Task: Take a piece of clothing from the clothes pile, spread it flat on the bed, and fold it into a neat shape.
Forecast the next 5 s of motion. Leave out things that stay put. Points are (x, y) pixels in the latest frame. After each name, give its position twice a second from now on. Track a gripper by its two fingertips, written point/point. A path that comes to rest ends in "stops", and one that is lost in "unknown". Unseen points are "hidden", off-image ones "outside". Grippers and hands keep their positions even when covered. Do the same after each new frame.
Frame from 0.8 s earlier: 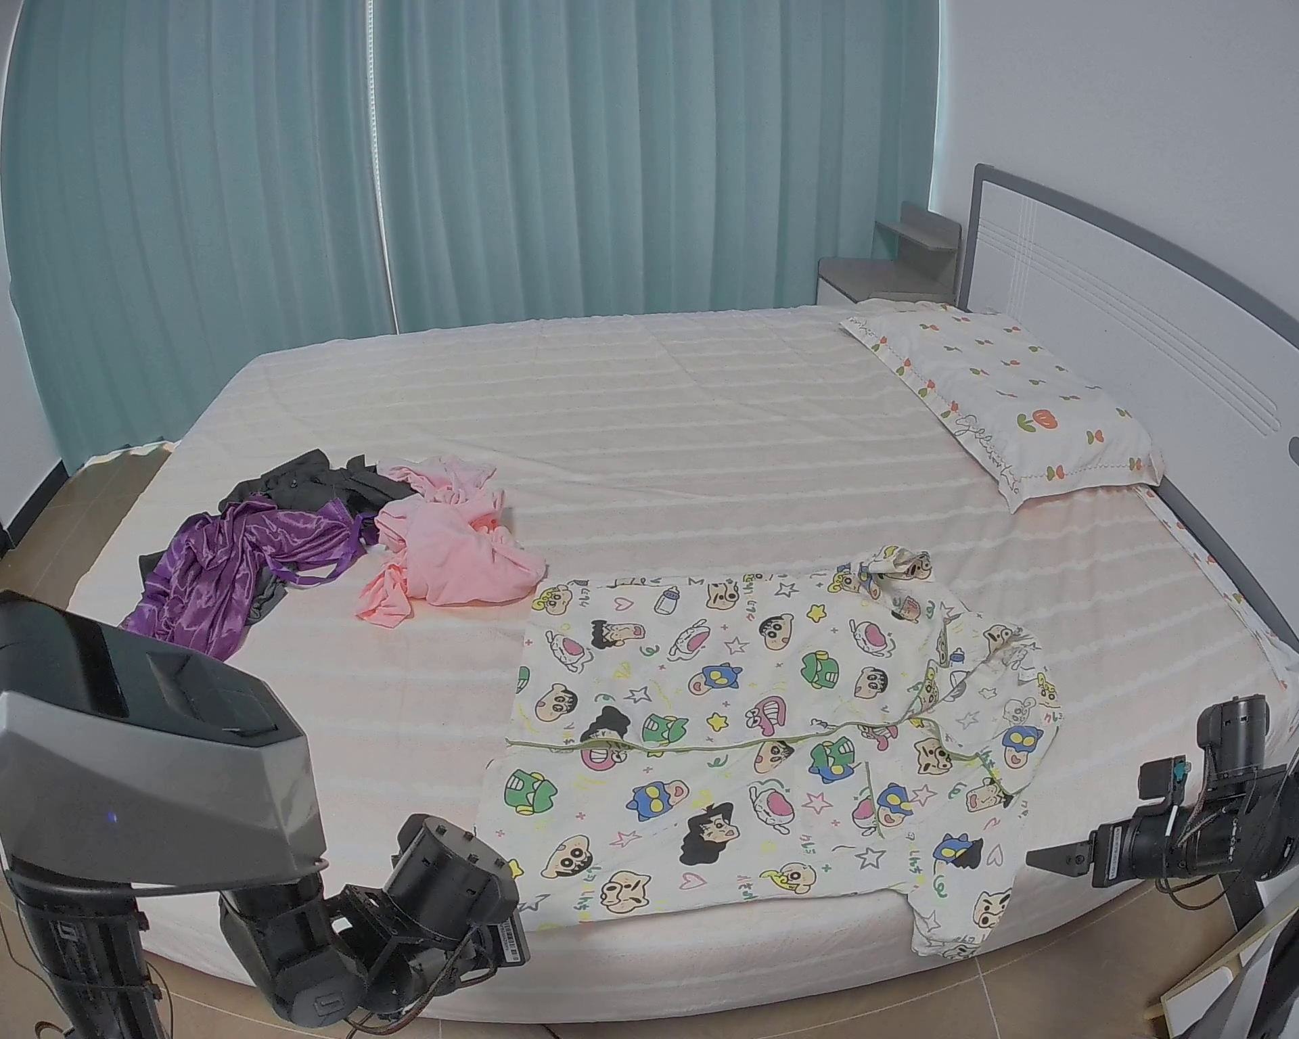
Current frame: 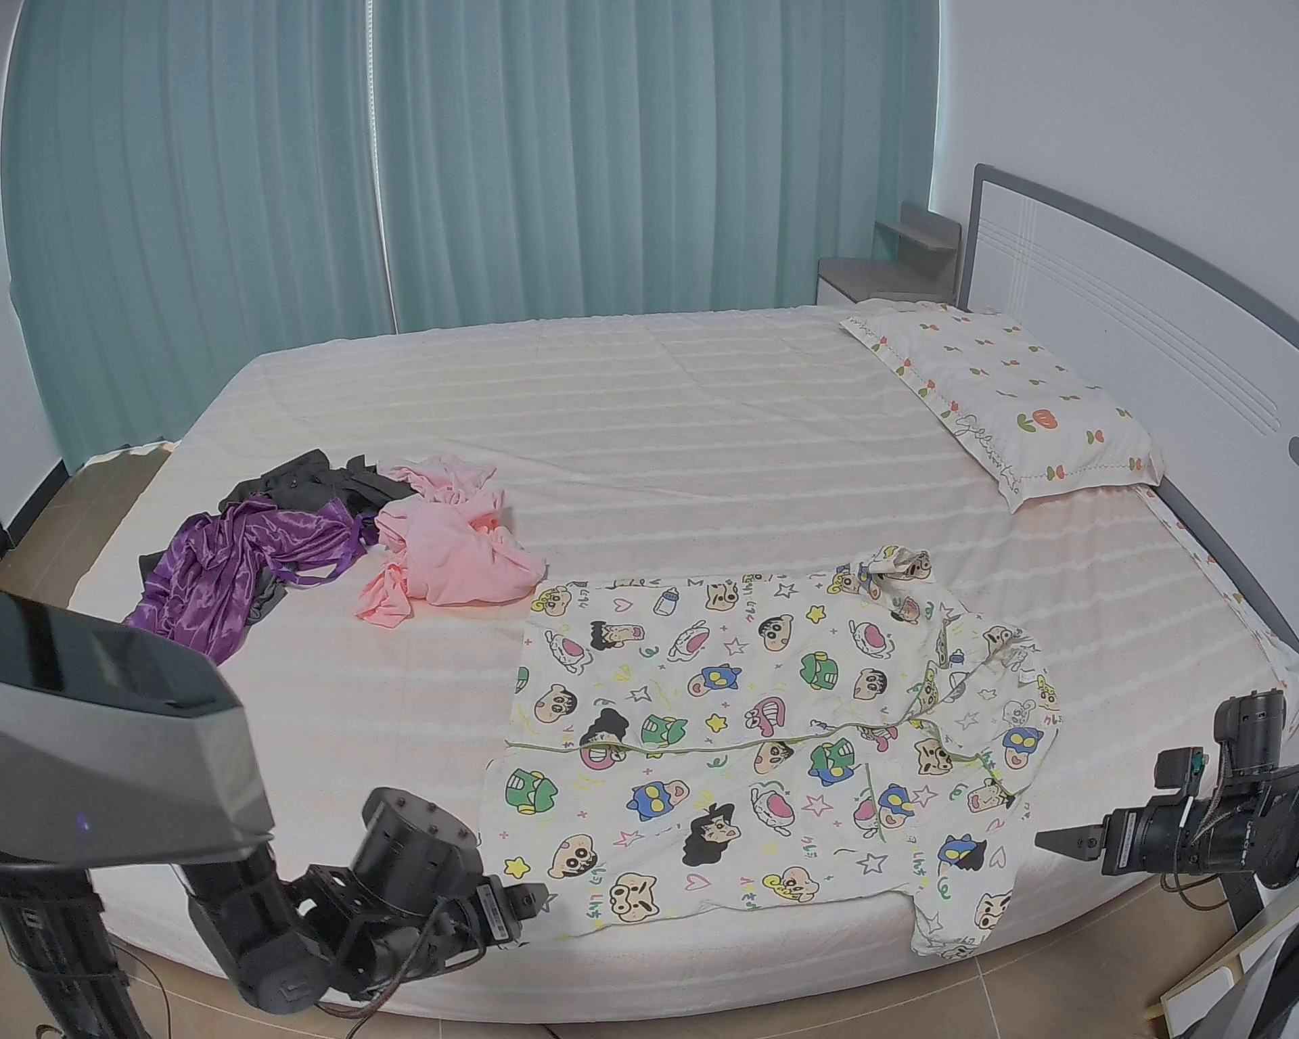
white cartoon-print shirt: (763, 745) (763, 745) (733, 750) (704, 756) (686, 785) (686, 825) stops
robot's left gripper: (437, 902)/(534, 877) (436, 846)/(515, 789) (437, 839)/(516, 781) (438, 838)/(512, 774) (437, 839)/(510, 774) (433, 840)/(505, 774) (415, 832)/(479, 759) stops
robot's right gripper: (1044, 829)/(1105, 827) (1056, 787)/(1115, 791) (1044, 791)/(1104, 792) (1043, 778)/(1102, 780) (1021, 727)/(1077, 748) (969, 592)/(1017, 658) (869, 574)/(919, 638) (827, 587)/(878, 646) (803, 557)/(852, 611) (801, 486)/(848, 540) (811, 556)/(868, 597)

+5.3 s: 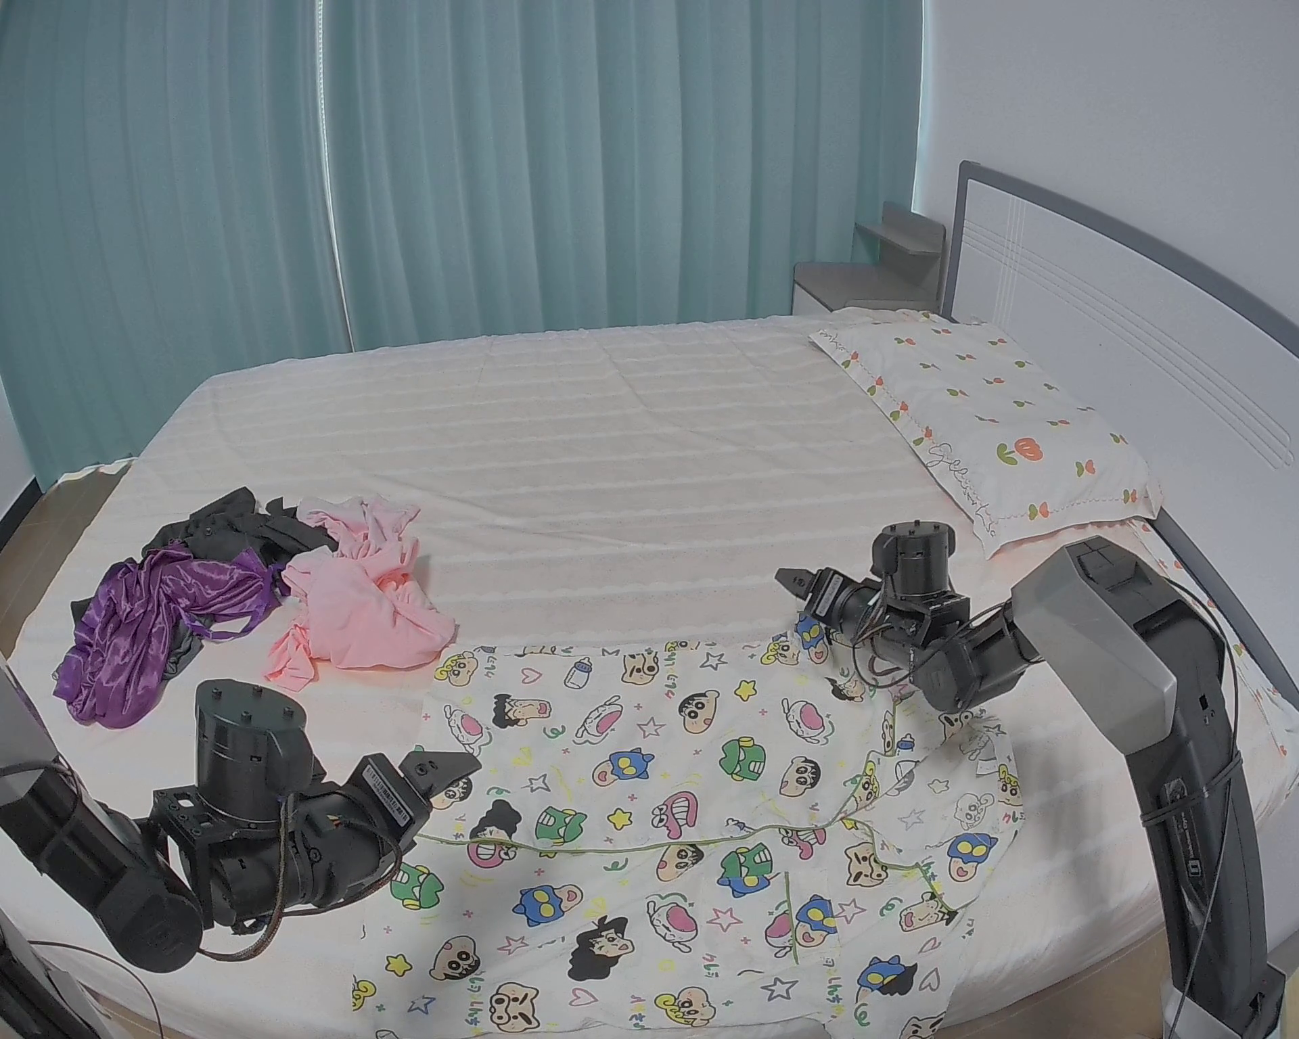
robot's right gripper: (776, 581)/(840, 613) (726, 553)/(786, 592) (841, 540)/(894, 587) (841, 579)/(894, 623) (850, 604)/(872, 622) (876, 584)/(879, 587) (890, 554)/(892, 556) (898, 578)/(901, 580) (882, 498)/(930, 534) (888, 616)/(945, 643) (918, 648)/(969, 667)

